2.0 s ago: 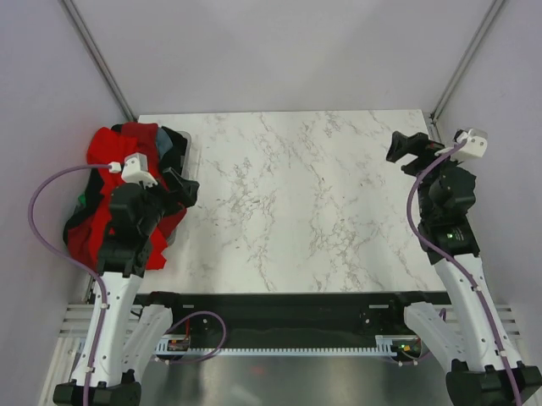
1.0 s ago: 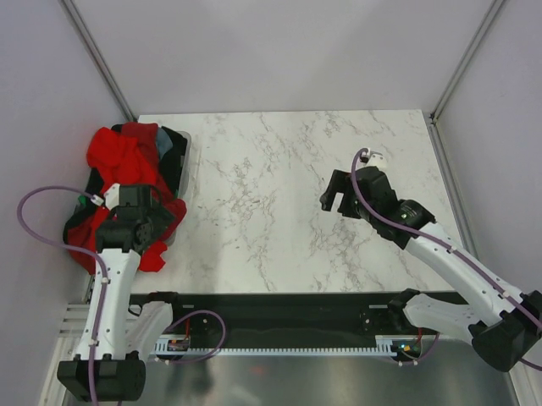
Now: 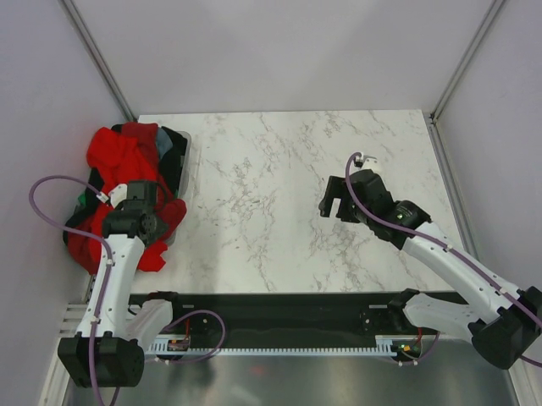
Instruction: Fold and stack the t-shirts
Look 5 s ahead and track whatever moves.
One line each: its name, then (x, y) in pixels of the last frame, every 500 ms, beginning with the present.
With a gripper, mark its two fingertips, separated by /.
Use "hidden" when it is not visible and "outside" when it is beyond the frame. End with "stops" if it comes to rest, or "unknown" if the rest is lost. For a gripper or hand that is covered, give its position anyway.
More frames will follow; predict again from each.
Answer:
bright red t-shirt: (127, 196) (127, 196) (173, 189) (220, 181) (279, 185) (302, 191) (302, 191) (302, 190) (303, 186) (303, 190) (301, 191)
robot's left gripper: (149, 240)/(157, 232) (147, 237)/(156, 230) (140, 210)/(140, 210) (173, 65)/(173, 65) (334, 142)/(336, 141) (297, 177)/(321, 166) (238, 189)/(261, 177) (217, 200)/(241, 188) (207, 202)/(231, 191) (203, 216)/(224, 205) (207, 188)/(222, 178)
robot's right gripper: (321, 206)/(349, 209) (322, 208)/(350, 212) (323, 211)/(351, 214) (321, 188)/(351, 193) (362, 167)/(394, 177) (326, 229)/(355, 234) (309, 252)/(331, 255) (317, 233)/(317, 233) (371, 184)/(371, 184) (384, 214)/(384, 214) (382, 216)/(382, 216)

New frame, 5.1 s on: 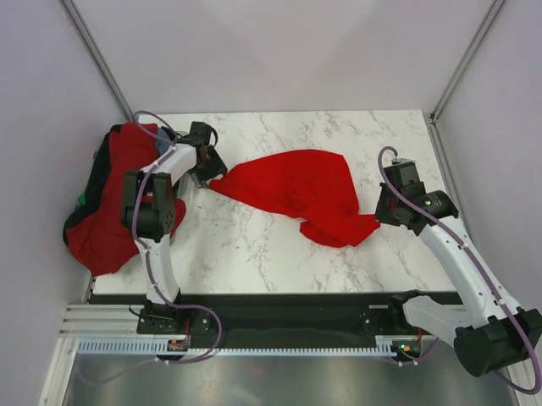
bright red t-shirt: (301, 191) (301, 191) (297, 188) (295, 176) (336, 222) (331, 251) (287, 237) (290, 237) (295, 230) (302, 223) (306, 218)
robot's left gripper: (208, 186)/(223, 177) (213, 183)/(213, 183) (201, 153)/(201, 153) (170, 107)/(170, 107) (112, 153)/(112, 153) (166, 109)/(166, 109) (211, 170)/(226, 154) (215, 181)/(232, 164) (225, 193)/(242, 179) (233, 188)/(249, 173) (222, 189)/(242, 177)
robot's right gripper: (380, 216)/(380, 216) (375, 216)/(375, 216) (377, 185)/(377, 185) (433, 117)/(433, 117) outside (479, 46)/(479, 46) (357, 100)/(383, 105) (343, 166)/(366, 175) (338, 163)/(358, 174) (344, 138)/(363, 147) (332, 132)/(351, 141)

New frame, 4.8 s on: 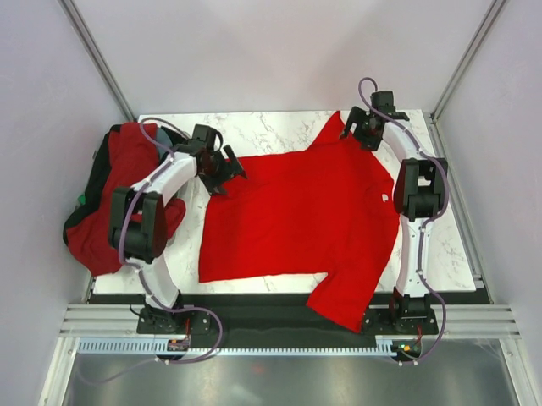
bright red t-shirt: (306, 218) (306, 218) (306, 218) (306, 218) (305, 217) (305, 217) (305, 216) (303, 202) (303, 197) stops
robot's left gripper: (228, 192)/(246, 178) (206, 205)/(229, 197) (186, 218)/(211, 212) (174, 222)/(201, 216) (176, 230)/(203, 224) (205, 220)/(228, 212) (227, 181)/(244, 173) (232, 156)/(248, 146) (221, 147)/(239, 134) (207, 240)/(231, 232) (197, 270)/(216, 256)
robot's right gripper: (340, 139)/(359, 148) (324, 127)/(340, 134) (327, 135)/(343, 141) (334, 137)/(336, 138) (287, 108)/(301, 117) (334, 134)/(354, 145) (335, 162)/(357, 171) (338, 136)/(357, 146) (340, 126)/(360, 137) (335, 191)/(360, 200) (337, 242)/(362, 252)

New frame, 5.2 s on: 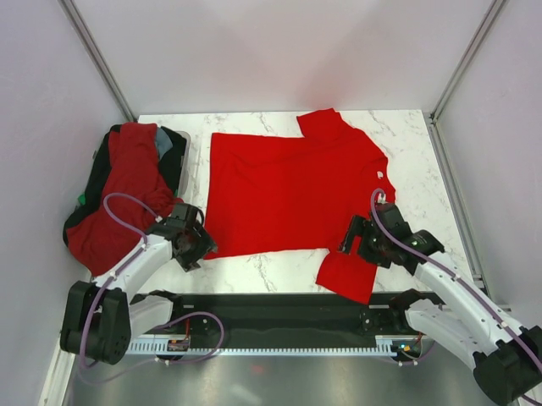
bright red t-shirt: (303, 197) (303, 197) (303, 196) (302, 192) (302, 190) (302, 190) (302, 193) (300, 193) (298, 185) (299, 181) (300, 179)
robot's left gripper: (199, 264)/(215, 251) (208, 254)/(209, 253) (208, 242)/(208, 242) (209, 242)/(209, 242) (209, 241)/(209, 241) (209, 242)/(209, 242) (211, 238)/(211, 238) (209, 247)/(209, 247) (205, 227)/(205, 227) (204, 217)/(204, 217) (207, 205)/(207, 205)
robot's right gripper: (338, 249)/(364, 259) (342, 259)/(369, 268) (336, 261)/(363, 269) (321, 228)/(347, 231) (340, 255)/(366, 263) (341, 265)/(344, 266) (349, 259)/(349, 259) (366, 246)/(366, 246) (365, 199)/(365, 199) (367, 179)/(367, 179) (370, 167)/(370, 167)

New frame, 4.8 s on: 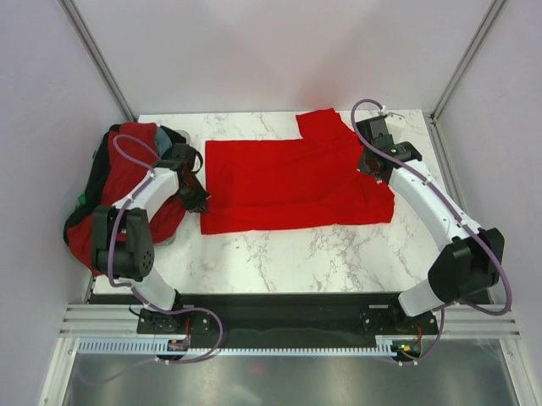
bright red t-shirt: (300, 179) (300, 178) (300, 178) (300, 178) (300, 178) (301, 179) (304, 181) (304, 198) stops
robot's left gripper: (206, 211)/(206, 211) (208, 198)/(208, 198) (200, 192)/(219, 181) (196, 229)/(215, 217) (203, 229)/(217, 219) (213, 224)/(218, 221) (214, 225)/(214, 225) (210, 246)/(212, 244) (200, 229)/(220, 217) (183, 223)/(205, 215) (183, 223)/(205, 215)
robot's right gripper: (371, 167)/(371, 167) (374, 170)/(374, 170) (363, 152)/(388, 161) (375, 215)/(393, 228) (386, 217)/(389, 220) (386, 217)/(386, 217) (399, 216)/(399, 216) (398, 242)/(398, 242) (386, 182)/(406, 201) (335, 120)/(354, 129) (325, 116)/(342, 124)

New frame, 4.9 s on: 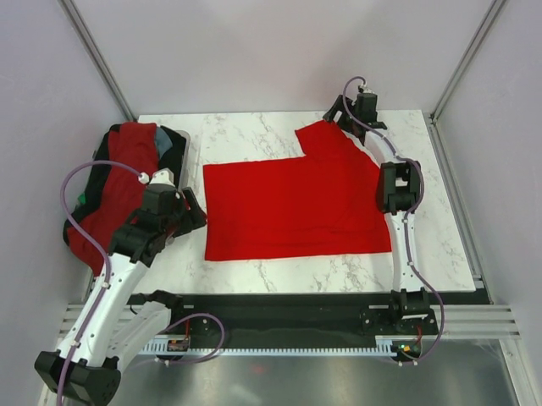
bright red t-shirt: (305, 202) (305, 202) (305, 202) (305, 202) (306, 202) (306, 202) (306, 202) (306, 202) (306, 206) (306, 216) (306, 220)
robot's left gripper: (182, 222)/(204, 214) (185, 224)/(207, 216) (185, 224)/(207, 216) (204, 181)/(224, 175) (199, 163)/(213, 156) (207, 170)/(219, 162) (211, 169)/(218, 165) (217, 167)/(217, 167) (218, 177)/(218, 177) (211, 192)/(211, 192) (215, 199)/(215, 199)
robot's right gripper: (325, 118)/(343, 125) (319, 118)/(330, 122) (321, 125)/(321, 125) (338, 114)/(338, 114) (345, 113)/(345, 113) (342, 114)/(342, 114) (342, 116)/(342, 116) (339, 123)/(339, 123) (352, 140)/(352, 140) (362, 164)/(362, 164) (375, 186)/(375, 186)

